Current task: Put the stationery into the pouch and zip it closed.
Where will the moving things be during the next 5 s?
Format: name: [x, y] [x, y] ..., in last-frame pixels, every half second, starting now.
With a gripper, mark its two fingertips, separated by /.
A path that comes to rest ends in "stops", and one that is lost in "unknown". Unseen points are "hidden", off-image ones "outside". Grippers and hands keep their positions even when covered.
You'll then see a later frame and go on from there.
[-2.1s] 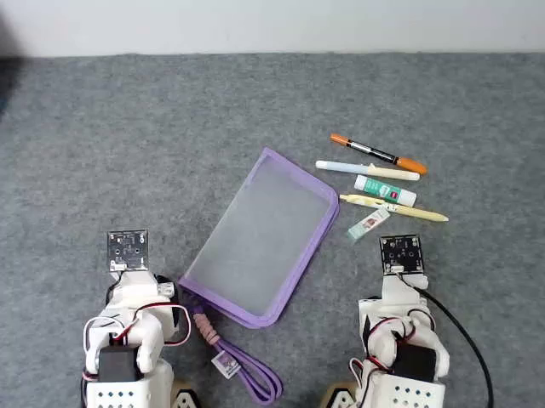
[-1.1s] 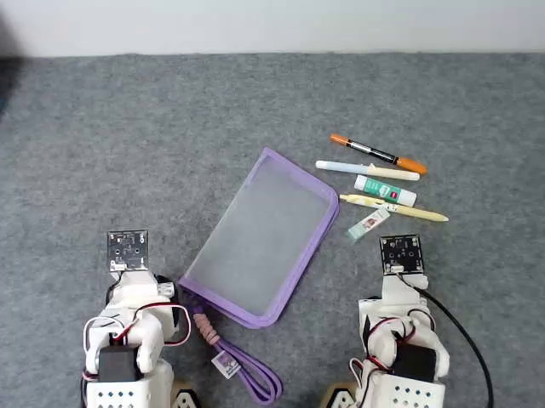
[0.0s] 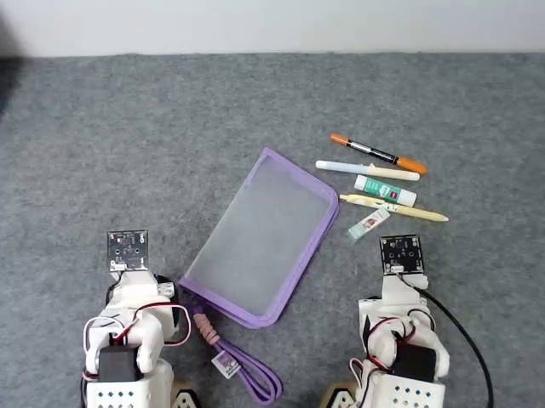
left gripper: [150, 280]/[158, 280] [150, 280]/[158, 280] [150, 280]/[158, 280] [150, 280]/[158, 280] [150, 280]/[158, 280] [130, 281]/[139, 280] [97, 283]/[105, 279] [70, 306]/[78, 301] [60, 317]/[67, 312] stops
right gripper: [377, 298]/[386, 298] [363, 295]/[371, 293] [332, 288]/[341, 285] [288, 309]/[299, 301] [255, 317]/[274, 301] [235, 323]/[260, 301] [217, 326]/[244, 303] [200, 324]/[229, 302] [196, 323]/[220, 304] [199, 322]/[216, 309] [203, 322]/[212, 314]

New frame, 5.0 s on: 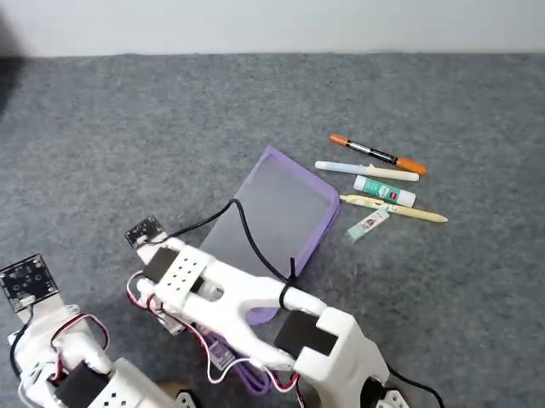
purple mesh zipper pouch: [262, 235] [271, 222] [281, 218] [286, 219] [287, 219] [289, 218] [292, 217] [295, 217] [296, 215] [297, 213] [294, 209]
left gripper: [60, 317]/[67, 312] [75, 304]/[83, 301] [109, 288]/[119, 289] [159, 248]/[175, 254] [195, 229]/[222, 243] [207, 231]/[238, 247] [214, 229]/[242, 244] [220, 233]/[247, 245] [226, 231]/[248, 240] [231, 222]/[242, 226] [226, 218]/[233, 219]
right gripper: [203, 322]/[212, 314] [218, 295]/[227, 287] [253, 277]/[262, 269] [271, 269]/[281, 261] [272, 267]/[282, 259] [272, 267]/[282, 259] [272, 267]/[282, 259] [272, 266]/[281, 258] [272, 265]/[281, 257] [272, 264]/[282, 256] [287, 258]/[297, 250]

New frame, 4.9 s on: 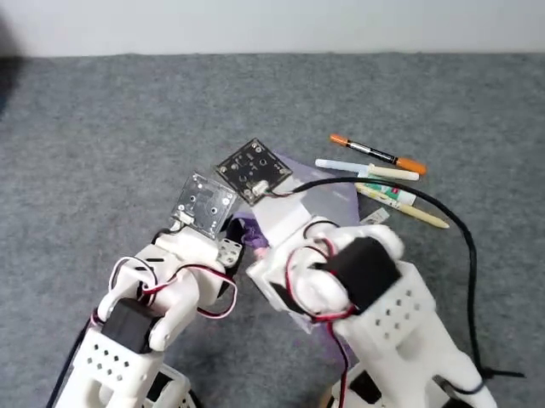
purple mesh zipper pouch: [297, 210] [280, 203] [279, 201] [281, 201] [289, 204] [282, 209] [264, 221] [260, 234] [268, 224] [250, 224] [239, 222]
left gripper: [232, 218]/[239, 219] [202, 220]/[209, 220] [203, 219]/[210, 219] [211, 222]/[219, 223] [226, 216]/[236, 222] [225, 221]/[233, 228] [211, 225]/[220, 232] [204, 237]/[213, 245] [216, 236]/[224, 242] [192, 232]/[198, 239] [178, 228]/[184, 235]
right gripper: [276, 263]/[285, 255] [333, 238]/[341, 230] [369, 229]/[377, 222] [376, 234]/[384, 227] [379, 235]/[387, 229] [377, 229]/[386, 223] [374, 214]/[383, 208] [368, 235]/[387, 229] [372, 245]/[400, 241] [396, 218]/[426, 220] [397, 202]/[428, 208]

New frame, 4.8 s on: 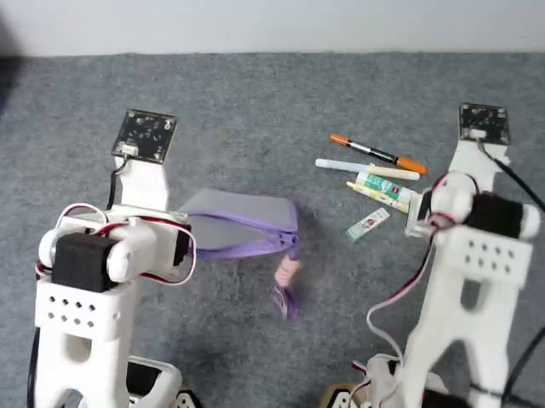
purple mesh zipper pouch: [238, 224] [239, 219] [239, 217] [239, 218] [239, 218] [239, 218] [239, 218] [243, 218] [249, 217] [256, 206] [266, 190]
pale green eraser: [369, 224] [369, 224] [366, 221] [360, 216] [353, 211] [349, 209] [356, 214] [356, 212] [345, 203] [326, 183] [275, 150]
left gripper: [177, 229]/[183, 237] [179, 225]/[185, 233] [181, 223]/[187, 231] [181, 224]/[187, 231] [181, 224]/[187, 232] [181, 224]/[187, 232] [181, 224]/[187, 232] [186, 222]/[192, 230] [193, 219]/[199, 226] [202, 206]/[208, 213] [211, 186]/[217, 194]
right gripper: [410, 202]/[441, 207] [376, 201]/[408, 209] [355, 200]/[388, 209] [353, 200]/[387, 207] [352, 200]/[386, 205] [343, 203]/[377, 203] [347, 211]/[371, 212] [347, 215]/[366, 216] [337, 213]/[356, 211] [314, 196]/[339, 192] [258, 160]/[290, 152]

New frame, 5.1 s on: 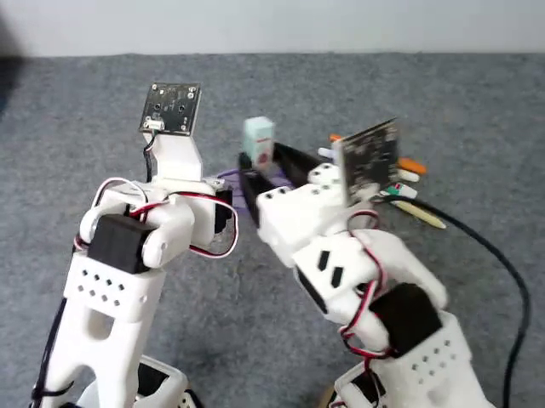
purple mesh zipper pouch: [267, 190] [270, 186] [272, 183] [274, 186] [275, 189] [274, 191] [262, 186] [259, 184] stops
pale green eraser: [259, 145] [252, 168] [266, 170] [268, 170] [266, 177] [264, 191] [259, 190] stops
yellow pen: [398, 202] [398, 202] [398, 202] [398, 202] [398, 202] [398, 202] [398, 202] [398, 202] [398, 202] [394, 203] [399, 191]
left gripper: [212, 185]/[218, 193] [213, 182]/[219, 190] [215, 182]/[221, 190] [215, 182]/[221, 190] [215, 182]/[221, 190] [215, 182]/[221, 190] [201, 176]/[207, 183] [198, 174]/[204, 182] [198, 173]/[204, 181] [199, 171]/[205, 178] [199, 169]/[205, 177]
right gripper: [243, 154]/[273, 145] [239, 175]/[266, 161] [259, 183]/[292, 162] [265, 189]/[284, 177] [268, 190]/[275, 187] [307, 195]/[314, 192] [361, 193]/[377, 191] [373, 192]/[393, 184] [374, 192]/[396, 175] [378, 191]/[395, 178] [387, 169]/[401, 160]

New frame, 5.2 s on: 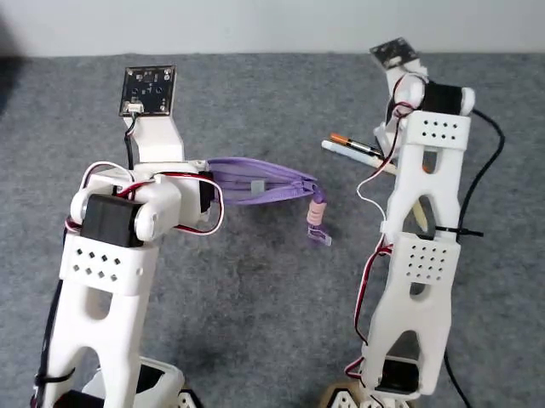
purple mesh zipper pouch: [259, 181] [259, 181] [259, 181] [259, 181] [259, 171] [259, 161] stops
yellow pen: [404, 183] [386, 175] [372, 153] [369, 138] [358, 136] [335, 113] [292, 77] [249, 75] [251, 133] [249, 164] [249, 166]
green and white glue stick: hidden [385, 153] [378, 143] [372, 134] [361, 186] [329, 303] [265, 275] stops
left gripper: [199, 169]/[205, 177] [199, 169]/[205, 177] [199, 169]/[205, 177] [199, 169]/[205, 177] [201, 160]/[207, 167] [203, 144]/[209, 151] [205, 137]/[211, 145] stops
right gripper: [391, 156]/[405, 147] [380, 143]/[397, 140] [368, 120]/[386, 120] [363, 104]/[381, 104] [348, 93]/[369, 89] [324, 76]/[350, 72] [278, 47]/[306, 39] [235, 49]/[257, 42] [240, 112]/[259, 101] [251, 130]/[277, 115] [267, 165]/[278, 160]

